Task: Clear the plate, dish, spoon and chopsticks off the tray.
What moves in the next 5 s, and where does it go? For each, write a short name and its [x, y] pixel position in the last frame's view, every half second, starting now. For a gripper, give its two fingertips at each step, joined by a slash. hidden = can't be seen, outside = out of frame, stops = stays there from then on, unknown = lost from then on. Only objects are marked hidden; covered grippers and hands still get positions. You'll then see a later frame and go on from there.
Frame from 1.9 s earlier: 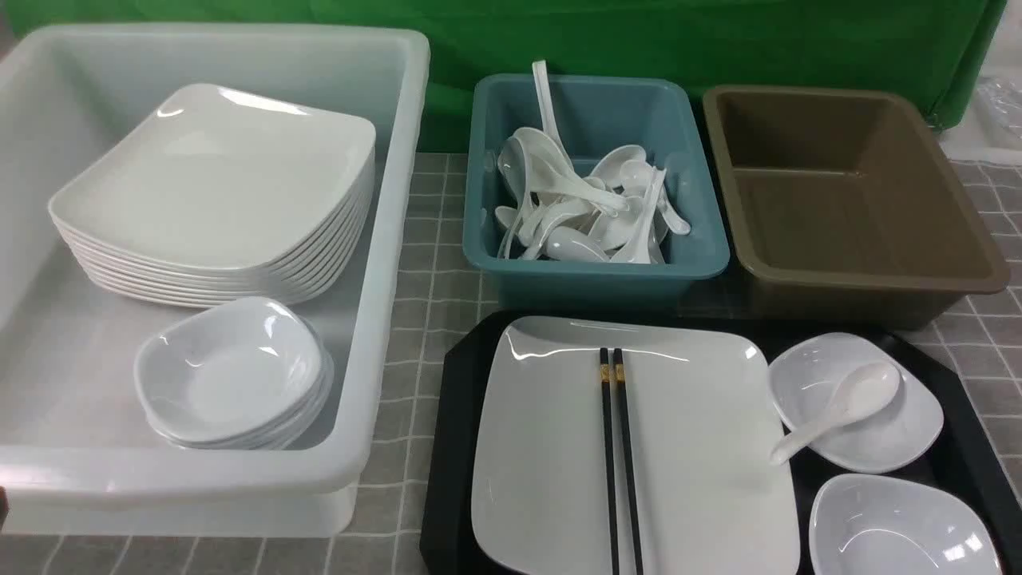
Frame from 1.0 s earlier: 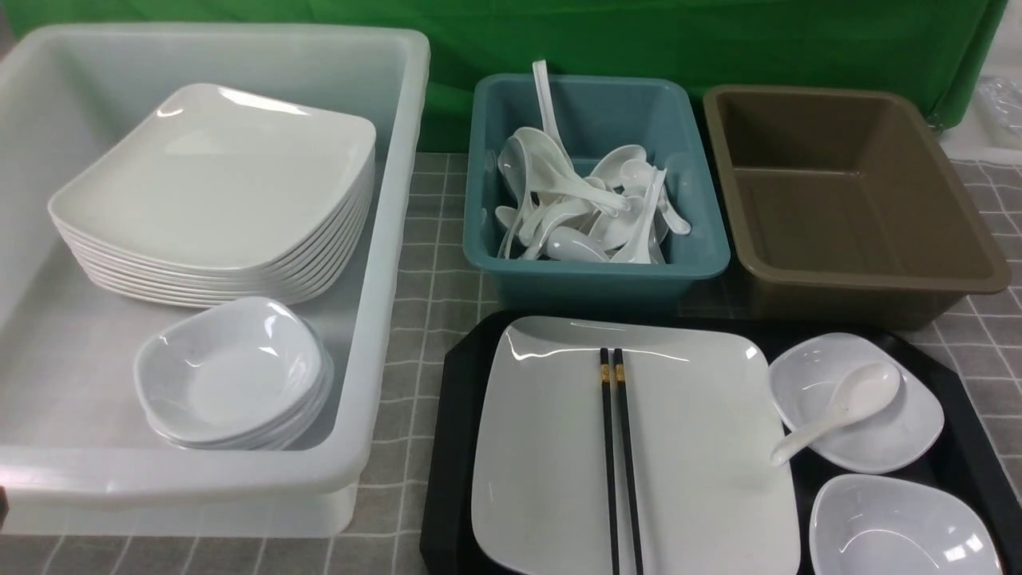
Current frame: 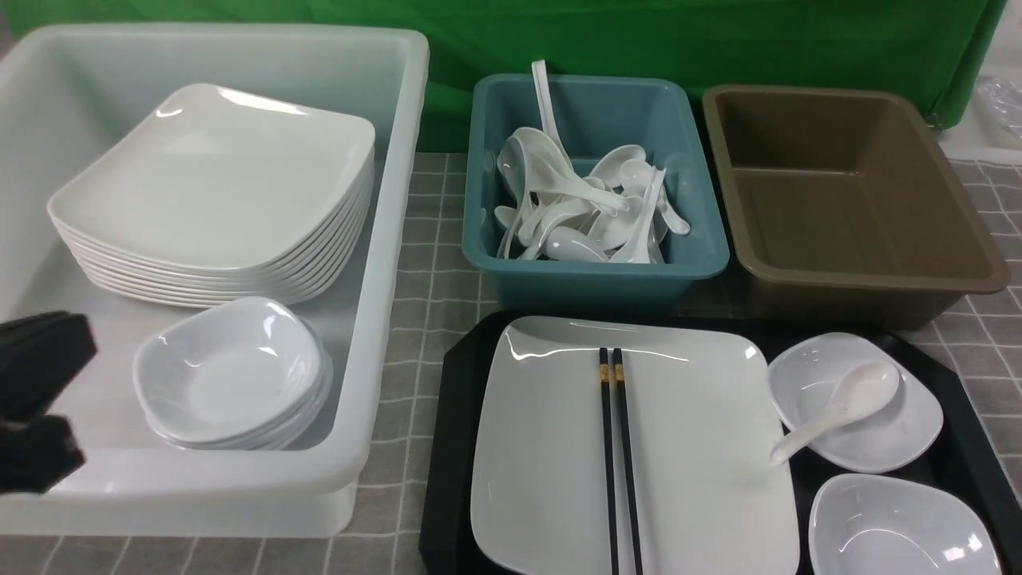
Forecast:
white soup spoon: [842, 409] [842, 409] [842, 409] [842, 409] [839, 417] [837, 426] [835, 434] [784, 336] [733, 238] [653, 101] [597, 141]
robot's left gripper: [77, 334]/[79, 334] [301, 309]/[302, 310] [295, 308]/[296, 309] [284, 319]/[286, 321] [279, 323]/[280, 324] [283, 325]/[284, 326] [283, 325]/[285, 326] [284, 327]/[285, 328] [282, 310]/[283, 311] [278, 287]/[280, 288] [280, 296]/[281, 297]
robot's right gripper: outside outside outside [979, 434]/[993, 433] [791, 426]/[869, 445] [801, 415]/[869, 441] [812, 420]/[847, 431] [814, 428]/[843, 432] [838, 440]/[869, 439] [616, 114]/[648, 113] [649, 208]/[675, 204]

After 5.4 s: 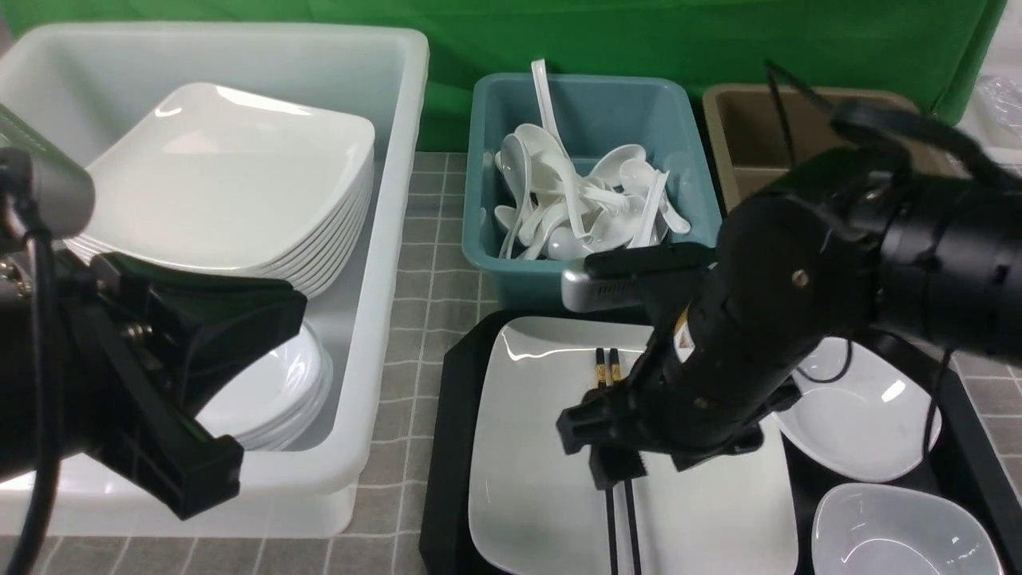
black chopstick with gold band: [608, 463] [622, 463] [636, 463] [674, 414] [811, 169] [796, 198] [786, 217] stops
black chopstick with gold band: [628, 463] [638, 463] [648, 463] [683, 415] [818, 172] [828, 201] [824, 220] stops
robot's left gripper: [287, 304]/[288, 305] [293, 318]/[295, 319] [294, 322]/[296, 323] [279, 322]/[280, 323] [273, 293]/[275, 294] [273, 293]/[275, 294] [271, 328]/[272, 329] [282, 335]/[283, 337] [282, 339]/[284, 340] [282, 339]/[284, 340] [284, 348]/[285, 349]
robot's right gripper: [607, 471]/[678, 455] [588, 475]/[653, 467] [613, 486]/[637, 479] [656, 443]/[672, 435] [812, 131]/[825, 135] [821, 141]/[860, 151] [895, 194]/[918, 190] [858, 422]/[884, 410] [899, 546]/[919, 533] outside outside

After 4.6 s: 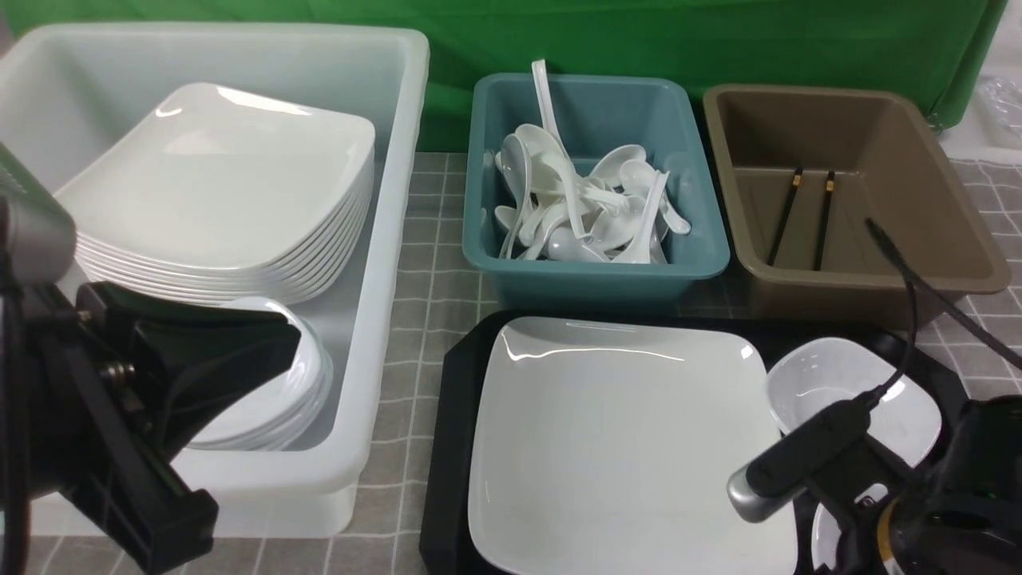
small white dish: [905, 548] [905, 548] [767, 359] [560, 239] [322, 325] [225, 364] stops
small white dish: [854, 409] [854, 409] [854, 409] [854, 409] [854, 409] [854, 409] [854, 409] [854, 409] [871, 403] [888, 412] hidden
robot's left gripper: [282, 339]/[284, 340] [284, 348]/[285, 350] [256, 342]/[257, 344] outside outside outside outside outside outside outside outside
robot's right gripper: outside/[888, 570] outside [861, 528]/[869, 522] [295, 210]/[302, 197] [189, 363]/[193, 353] [210, 406]/[235, 346] [429, 256]/[441, 234] [844, 475]/[881, 427] [836, 483]/[862, 447] [845, 444]/[850, 437] [264, 285]/[271, 272]

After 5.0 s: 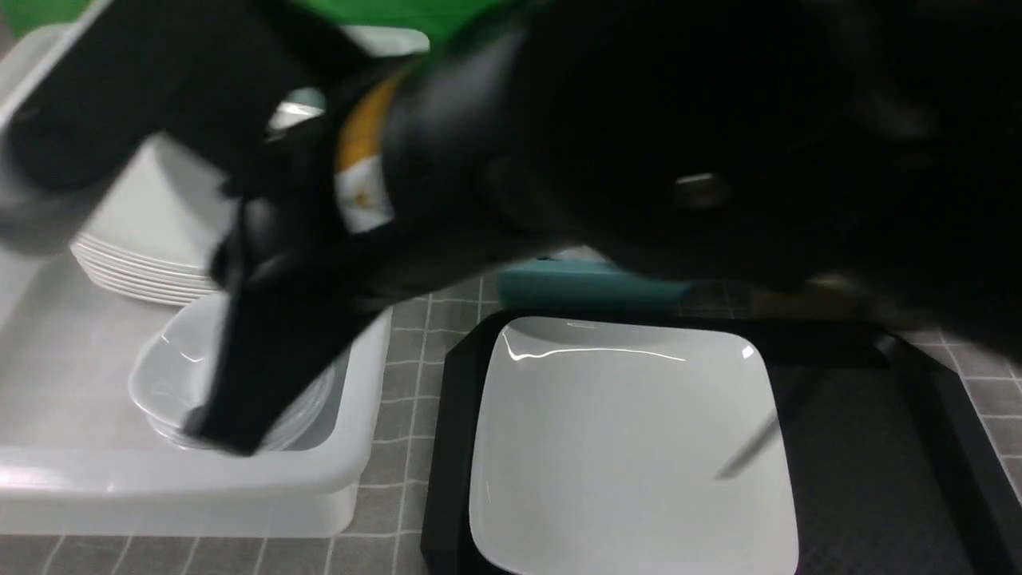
square white plate: [632, 450] [632, 450] [632, 450] [632, 450] [632, 450] [632, 450] [635, 448] [638, 460] [589, 335] [528, 173] [424, 126]
robot's left gripper: outside outside outside [306, 467]/[306, 469] [475, 565]/outside [520, 534]/outside [521, 501]/[499, 556] [524, 555]/outside outside [517, 444]/[517, 453] [196, 112]/[199, 117]
robot's right gripper: [264, 285]/[271, 272] [165, 371]/[173, 352] [231, 337]/[259, 284] [765, 306]/[775, 295] outside outside outside outside outside outside [959, 387]/[962, 385]

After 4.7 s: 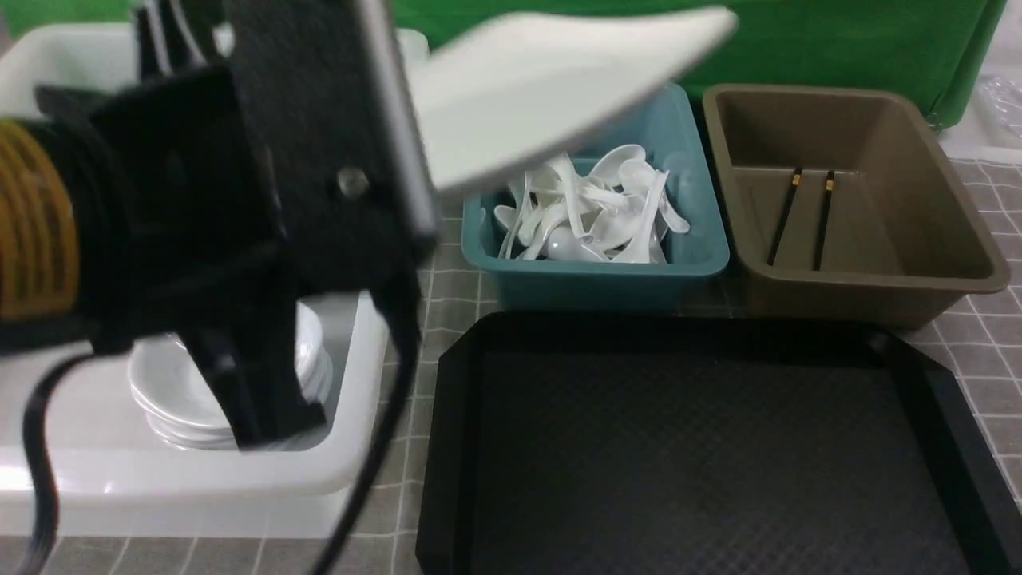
square white plate: [503, 109] [372, 138] [240, 167] [213, 172] stops
robot's left gripper: [376, 205]/[378, 213] [191, 126]/[193, 131] [246, 218]/[247, 222] [251, 215]/[262, 247] [172, 125]/[247, 172] [44, 259]/[46, 261] [121, 416]/[123, 417] [147, 474]/[149, 475] stops
robot's right gripper: outside [946, 398]/[949, 396] [946, 400]/[951, 397] [945, 401]/[951, 397] [943, 402]/[953, 396] [942, 402]/[955, 392] [938, 402]/[957, 388] outside outside outside outside

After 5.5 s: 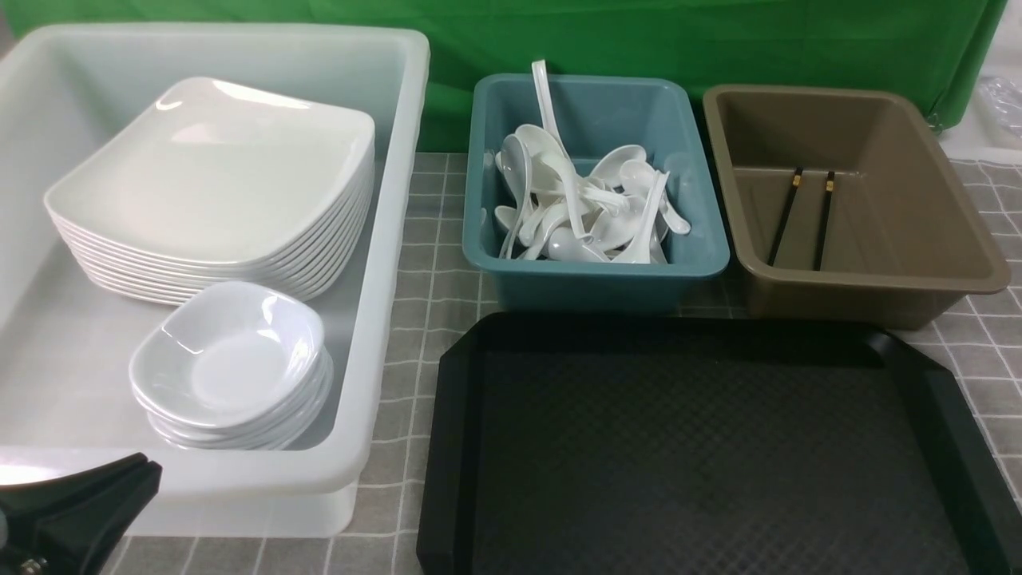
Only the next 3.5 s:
robot's left gripper: [147, 474]/[149, 475] [31, 416]/[33, 417] outside stops

